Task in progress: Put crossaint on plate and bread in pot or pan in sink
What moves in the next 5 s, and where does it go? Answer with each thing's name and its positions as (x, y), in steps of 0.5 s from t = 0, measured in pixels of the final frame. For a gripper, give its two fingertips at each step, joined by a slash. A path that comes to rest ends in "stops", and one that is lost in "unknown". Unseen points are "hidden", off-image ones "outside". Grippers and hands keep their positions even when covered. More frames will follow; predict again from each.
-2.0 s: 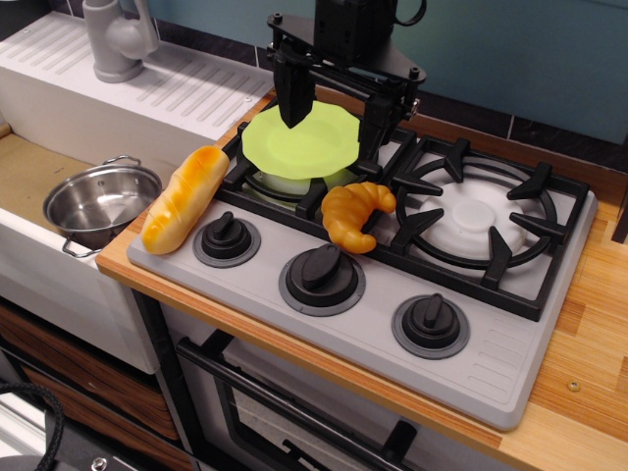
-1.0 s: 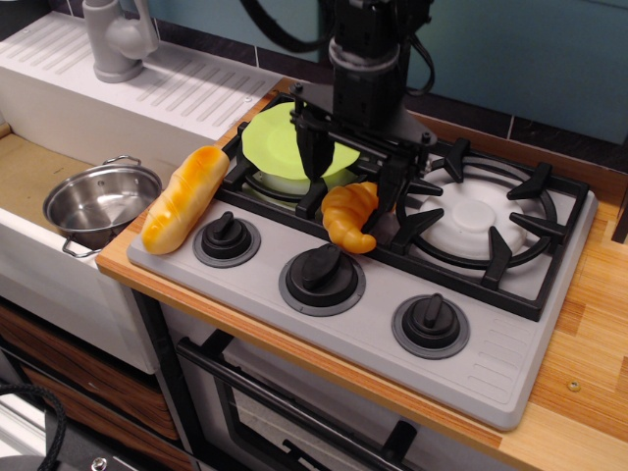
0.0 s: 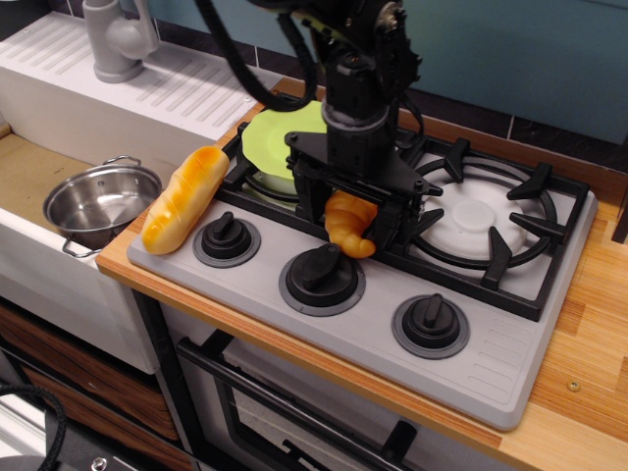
orange toy croissant: (354, 218) (367, 218) (365, 210) (344, 118) (321, 68) (314, 101) (316, 145) (317, 151) stops
black robot gripper: (312, 219)/(382, 248) (328, 218)/(383, 239) (322, 204)/(380, 227) (305, 115)/(357, 138) (286, 67)/(332, 87) (279, 97)/(326, 119) (280, 135)/(333, 163) (273, 130)/(332, 160) (264, 99)/(327, 132) (250, 68)/(311, 103) (241, 61)/(301, 99)

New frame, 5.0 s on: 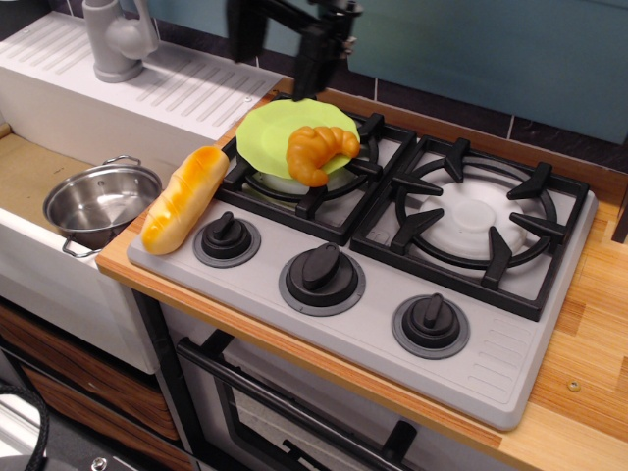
toy bread loaf: (185, 200) (185, 200) (185, 200) (185, 200) (185, 200) (183, 200) (178, 197) (152, 137) (119, 115) (120, 149) (117, 183)
black robot gripper: (241, 61)/(301, 99) (172, 74)/(234, 116) (145, 105)/(204, 144) (141, 141)/(202, 179) (136, 171)/(196, 206) (144, 190)/(199, 222) (146, 200)/(191, 222) (122, 140)/(164, 161) (88, 116)/(129, 138) (91, 149)/(131, 169) (85, 186)/(124, 205)

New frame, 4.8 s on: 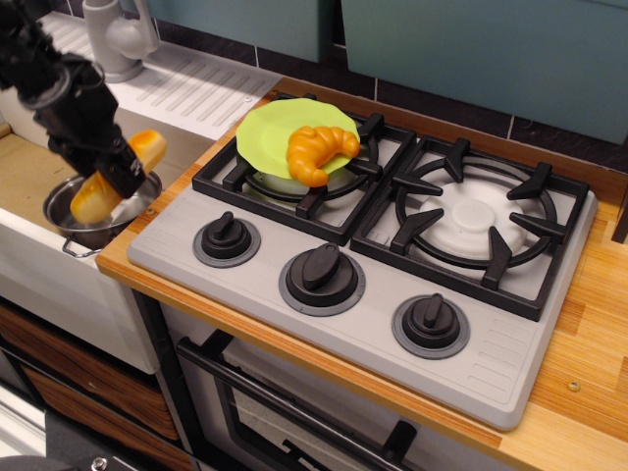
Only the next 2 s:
toy bread loaf: (118, 178) (115, 190) (114, 197) stops
black robot gripper: (88, 178)/(128, 197) (80, 198)/(119, 216) (73, 200)/(117, 218) (44, 120)/(100, 141) (26, 32)/(84, 52)

